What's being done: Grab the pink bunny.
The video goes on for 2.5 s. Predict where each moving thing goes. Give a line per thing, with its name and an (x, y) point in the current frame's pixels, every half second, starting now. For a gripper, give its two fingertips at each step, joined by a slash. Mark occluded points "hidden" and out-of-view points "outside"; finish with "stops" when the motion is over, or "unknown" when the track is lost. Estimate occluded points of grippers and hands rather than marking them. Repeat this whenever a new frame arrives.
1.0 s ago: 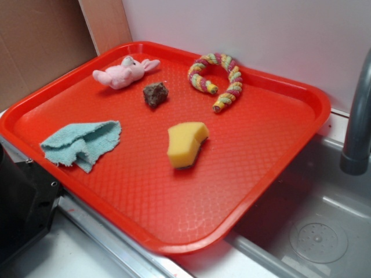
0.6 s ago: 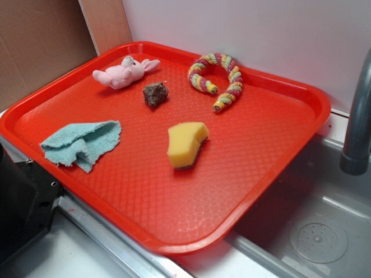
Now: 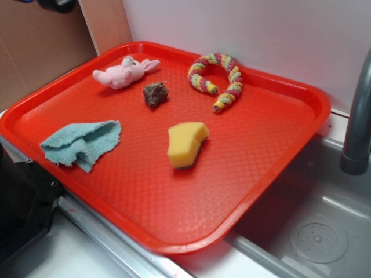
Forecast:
pink plush bunny: (124, 73) (124, 73) (123, 72) (121, 71) (117, 55) (106, 17)
robot's right gripper: outside/(59, 3) (70, 22)/(101, 28) (92, 56)/(122, 61) (102, 80)/(124, 85) (102, 76)/(120, 80) (87, 31)/(109, 33)

